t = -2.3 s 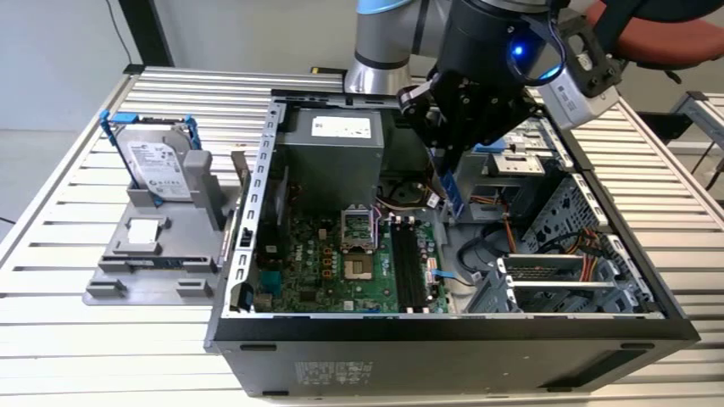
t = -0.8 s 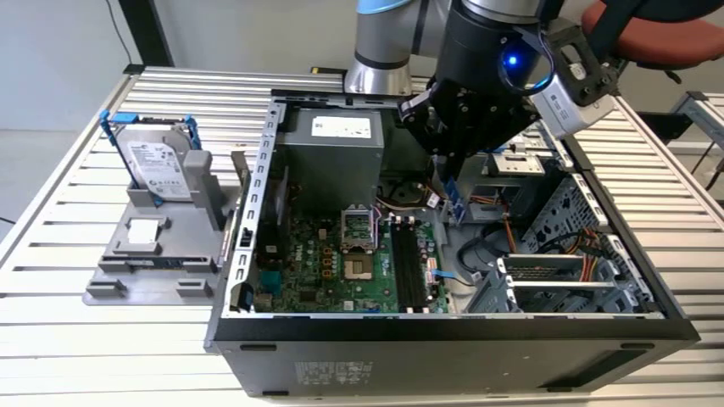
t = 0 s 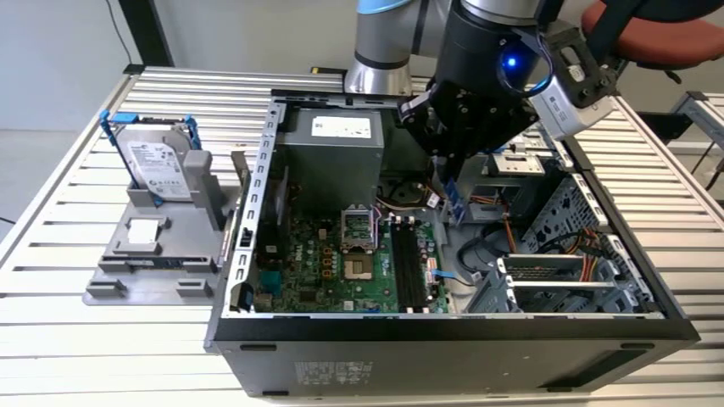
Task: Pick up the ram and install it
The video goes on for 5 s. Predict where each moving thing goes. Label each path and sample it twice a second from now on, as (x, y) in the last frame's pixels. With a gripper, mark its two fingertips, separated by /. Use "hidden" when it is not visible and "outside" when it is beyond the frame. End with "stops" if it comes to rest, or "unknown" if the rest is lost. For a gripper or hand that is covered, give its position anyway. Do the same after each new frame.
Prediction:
blue RAM stick: (447, 180) (445, 184) (445, 186) (444, 188) (443, 191) stops

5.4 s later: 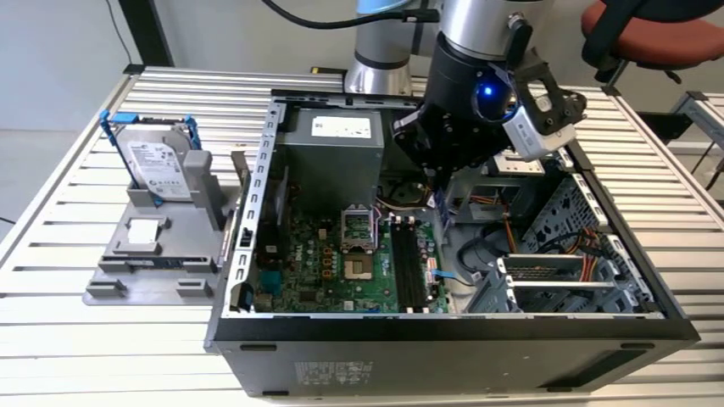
blue RAM stick: (438, 196) (437, 199) (437, 201) (436, 205) (434, 210) (434, 213) (433, 216) (432, 222) (431, 228) (429, 233) (428, 239)
gripper: (436, 187)/(436, 187) (435, 191)/(435, 191) (435, 191)/(435, 191) (433, 196)/(433, 196) (432, 200)/(432, 200) (431, 201)/(431, 201) (430, 206)/(430, 206) (429, 212)/(429, 212) (428, 219)/(428, 219) (427, 224)/(427, 224) (426, 230)/(426, 230)

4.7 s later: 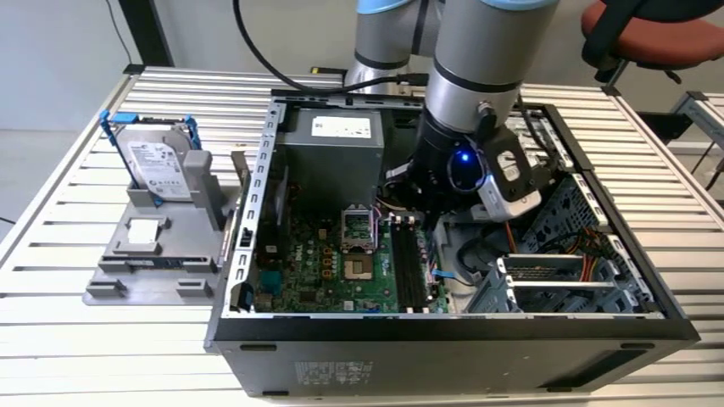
blue RAM stick: (429, 235) (428, 242) (427, 246) (427, 250) (427, 252) (426, 256) stops
gripper: (426, 226)/(426, 226) (426, 233)/(426, 233) (425, 239)/(425, 239) (424, 242)/(424, 242) (424, 245)/(424, 245) (423, 250)/(423, 250) (423, 255)/(423, 255) stops

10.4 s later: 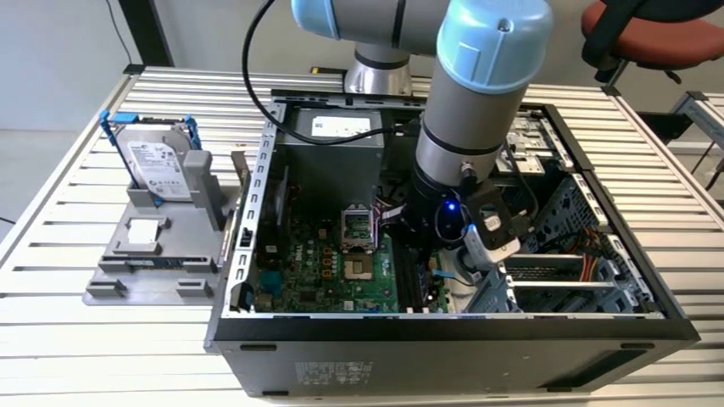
gripper: (420, 260)/(420, 260) (420, 261)/(420, 261) (420, 261)/(420, 261) (431, 260)/(410, 259) (454, 254)/(391, 252) (459, 245)/(394, 242) (459, 244)/(394, 241) (425, 248)/(425, 248) stops

